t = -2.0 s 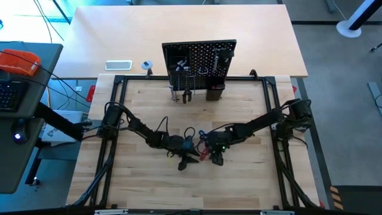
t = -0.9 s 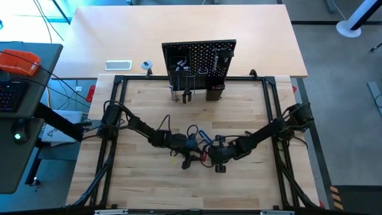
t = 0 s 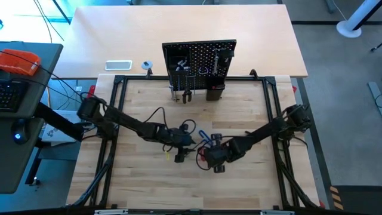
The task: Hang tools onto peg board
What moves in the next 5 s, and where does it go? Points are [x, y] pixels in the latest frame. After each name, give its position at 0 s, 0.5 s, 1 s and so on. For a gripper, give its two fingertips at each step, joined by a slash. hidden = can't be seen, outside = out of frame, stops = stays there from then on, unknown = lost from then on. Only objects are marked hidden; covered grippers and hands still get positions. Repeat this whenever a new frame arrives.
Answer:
red-handled tool: [204, 156] [202, 150] [198, 133] [186, 112] [185, 107] [183, 106] [182, 106] [182, 107] [180, 105] [176, 102] [172, 98]
robot's left gripper: [196, 144]/[195, 151] [195, 137]/[195, 143] [177, 119]/[177, 126] [175, 118]/[175, 124] [178, 111]/[178, 117] [182, 107]/[183, 113] [182, 104]/[183, 109] [184, 106]/[184, 108] [184, 107]/[184, 109] [174, 102]/[175, 104] [170, 99]/[171, 100]
robot's right gripper: [210, 153]/[210, 153] [210, 149]/[210, 149] [205, 132]/[205, 132] [194, 112]/[194, 112] [192, 108]/[192, 108] [190, 107]/[190, 107] [190, 108]/[190, 108] [190, 108]/[190, 108] [190, 109]/[190, 109] [193, 110]/[195, 105] [209, 111]/[213, 105]

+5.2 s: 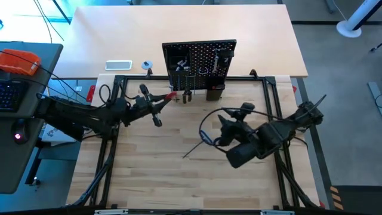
red-handled tool: [170, 97] [171, 95] [183, 95] [197, 89] [203, 89] [201, 106] [200, 119] [199, 124] [200, 125] [201, 127] [203, 126]
robot's left gripper: [170, 96]/[171, 98] [170, 91]/[171, 93] [181, 95]/[182, 97] [198, 86]/[199, 88] [200, 84]/[201, 86] [199, 103]/[199, 105] [199, 117]/[199, 119] [199, 122]/[199, 124] stops
robot's right gripper: [218, 114]/[222, 108] [225, 122]/[228, 117] [228, 125]/[231, 120] [229, 133]/[233, 128] [229, 134]/[232, 129] [229, 134]/[232, 129] [223, 133]/[226, 126] [210, 132]/[211, 125] [205, 131]/[207, 123] [203, 131]/[203, 127] [202, 129]/[202, 127]

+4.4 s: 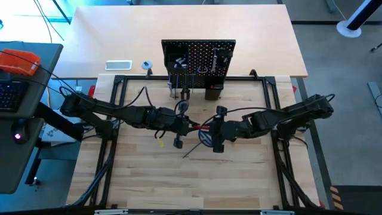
red-handled tool: [201, 127] [203, 126] [204, 125] [222, 111] [218, 99] [210, 88] [202, 81] [198, 75] [198, 73] [198, 72] [199, 70]
robot's left gripper: [200, 125]/[199, 127] [199, 124]/[199, 126] [200, 123]/[199, 127] [188, 107]/[189, 116] [180, 113]/[181, 122] [183, 120]/[184, 128] [183, 122]/[184, 131] [183, 126]/[183, 134] stops
robot's right gripper: [203, 132]/[203, 127] [202, 130]/[202, 127] [204, 128]/[205, 126] [224, 115]/[225, 113] [227, 100]/[228, 98] [206, 93]/[207, 91] [202, 80]/[203, 79] [199, 76]/[200, 75] [198, 75]/[199, 74] [198, 73]/[199, 71] [200, 70]/[201, 69]

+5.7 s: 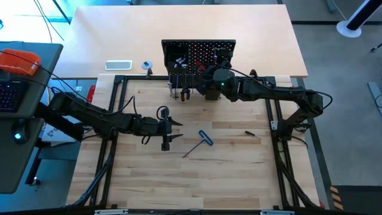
red-handled tool: [201, 67] [200, 68] [199, 69] [197, 72] stops
robot's left gripper: [183, 126]/[183, 134] [183, 127]/[183, 135] [183, 127]/[183, 136] [183, 128]/[183, 136] [183, 128]/[183, 136] [181, 128]/[182, 136] [179, 126]/[180, 134] [176, 118]/[177, 126] stops
robot's right gripper: [202, 69]/[203, 68] [201, 72]/[202, 70] [201, 72]/[204, 69] [201, 74]/[206, 70] [200, 80]/[204, 75] [200, 96]/[202, 91] [213, 105]/[215, 100] [221, 114]/[223, 109] [207, 109]/[210, 104] [198, 97]/[201, 91] [192, 86]/[196, 81]

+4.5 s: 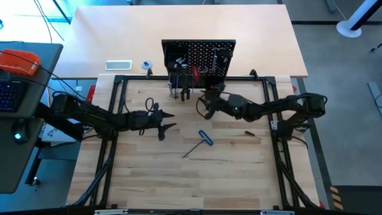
robot's right gripper: [198, 97]/[201, 91] [192, 86]/[196, 81] [195, 82]/[199, 78] [194, 82]/[198, 78] [195, 81]/[200, 76] [193, 83]/[198, 79] [195, 79]/[201, 74] [195, 77]/[201, 73] [198, 76]/[198, 76] [196, 80]/[197, 79] [195, 87]/[199, 82]

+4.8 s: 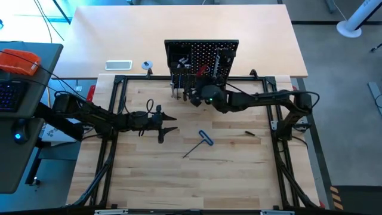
robot's left gripper: [177, 120]/[178, 128] [177, 120]/[178, 128] [177, 120]/[178, 128] [177, 120]/[178, 128] [177, 119]/[178, 127] [183, 106]/[185, 114] [190, 77]/[193, 85] [194, 79]/[197, 86] [198, 122]/[197, 130] [196, 141]/[195, 148] [196, 143]/[196, 149]
robot's right gripper: [196, 83]/[199, 79] [193, 93]/[195, 87] [192, 84]/[193, 77] [199, 86]/[200, 80] [200, 93]/[199, 85] [220, 116]/[220, 108] [226, 134]/[227, 126] [235, 137]/[238, 129] [219, 147]/[220, 139] [217, 140]/[218, 133] [234, 136]/[236, 130]

